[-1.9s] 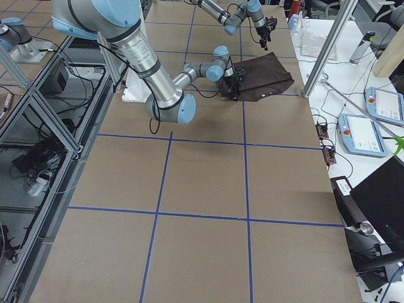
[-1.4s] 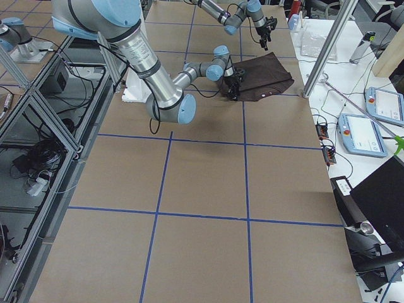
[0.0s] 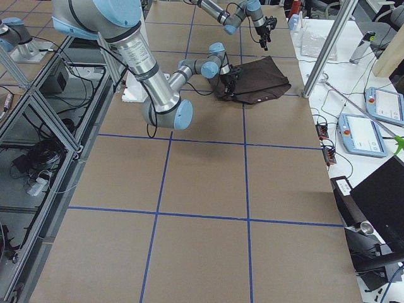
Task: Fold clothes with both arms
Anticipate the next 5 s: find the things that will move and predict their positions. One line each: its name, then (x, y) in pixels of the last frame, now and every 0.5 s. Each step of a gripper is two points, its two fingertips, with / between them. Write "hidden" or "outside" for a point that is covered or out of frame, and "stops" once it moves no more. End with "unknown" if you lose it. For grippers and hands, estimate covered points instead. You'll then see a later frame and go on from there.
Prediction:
dark brown T-shirt: (252, 81) (244, 86) (235, 90) (228, 93) (227, 93) stops
robot's left gripper: (267, 45)/(264, 52) (260, 50)/(257, 56) (258, 51)/(255, 57) (254, 54)/(252, 59) (253, 54)/(250, 59) (252, 54)/(250, 59) (252, 53)/(250, 59) (251, 53)/(249, 58) (244, 56)/(243, 60) (242, 57)/(241, 61) (240, 58)/(240, 62)
robot's right gripper: (230, 99)/(230, 99) (210, 104)/(210, 104) (199, 105)/(199, 106) (193, 98)/(191, 106) (186, 96)/(186, 104) (185, 97)/(185, 103) (186, 99)/(186, 100) (188, 99)/(188, 99) (188, 100)/(187, 100) (182, 105)/(181, 105) (183, 95)/(180, 102)

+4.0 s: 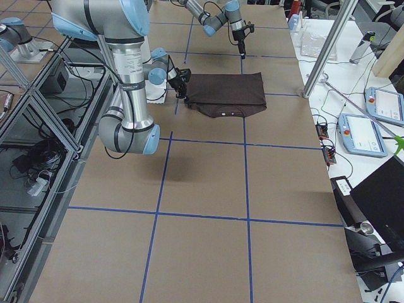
robot's left gripper: (244, 56)/(243, 60) (242, 57)/(241, 61) (240, 58)/(239, 62) (218, 61)/(217, 63) (193, 70)/(195, 72) (187, 75)/(189, 77) stops
robot's right gripper: (187, 100)/(187, 100) (181, 105)/(181, 105) (183, 95)/(180, 102) (186, 88)/(182, 101) (189, 88)/(184, 101) (189, 88)/(184, 101) (189, 88)/(184, 100) (189, 88)/(184, 100) (189, 88)/(184, 101) (191, 90)/(186, 102) (195, 97)/(190, 106)

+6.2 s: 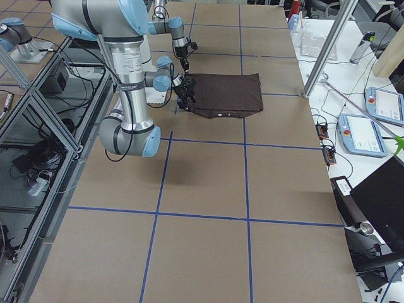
dark brown T-shirt: (223, 95) (223, 95) (223, 95) (222, 94) (220, 92) (217, 91) (214, 91) (217, 91) stops
robot's left gripper: (187, 77)/(187, 77) (187, 77)/(187, 77) (187, 77)/(187, 77) (187, 76)/(187, 76) (182, 59)/(182, 59) (181, 51)/(181, 51) (205, 55)/(205, 55) (225, 61)/(225, 61) (232, 67)/(232, 67) (229, 62)/(229, 68) (227, 62)/(228, 68)
robot's right gripper: (194, 103)/(190, 111) (193, 105)/(190, 111) (192, 107)/(191, 108) (192, 105)/(192, 105) (188, 92)/(187, 92) (185, 86)/(184, 87) (206, 87)/(206, 88) (225, 93)/(225, 94) (230, 98)/(230, 99) (227, 89)/(223, 98) (222, 88)/(220, 98)

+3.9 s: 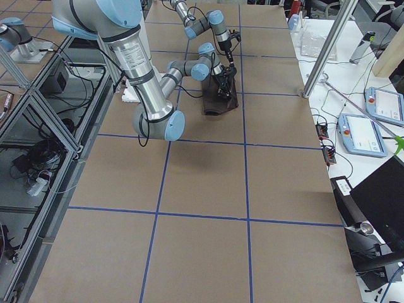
robot's left gripper: (232, 67)/(232, 67) (229, 63)/(230, 68) (228, 62)/(228, 68) (223, 67)/(223, 73) (218, 72)/(218, 80) (229, 71)/(229, 79) (246, 65)/(248, 73) (257, 55)/(257, 64) (259, 52)/(258, 60) stops
robot's right gripper: (230, 97)/(230, 98) (229, 91)/(226, 98) (222, 88)/(219, 98) (228, 88)/(226, 97) (230, 86)/(228, 96) (230, 86)/(228, 96) (229, 85)/(227, 96) (224, 83)/(222, 93) (224, 84)/(223, 92) (225, 84)/(226, 90) (225, 86)/(227, 91)

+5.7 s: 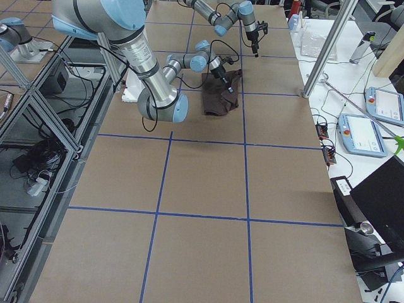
robot's left gripper: (257, 50)/(256, 58) (256, 50)/(256, 58) (255, 50)/(255, 57) (250, 48)/(249, 55) (245, 28)/(240, 36) (242, 0)/(236, 7) outside outside/(213, 0) outside outside outside
robot's right gripper: (234, 92)/(234, 93) (245, 93)/(247, 95) (250, 86)/(254, 92) (254, 88)/(257, 98) (255, 108)/(261, 120) (237, 150)/(243, 167) (209, 187)/(211, 208) (204, 190)/(206, 211) stops

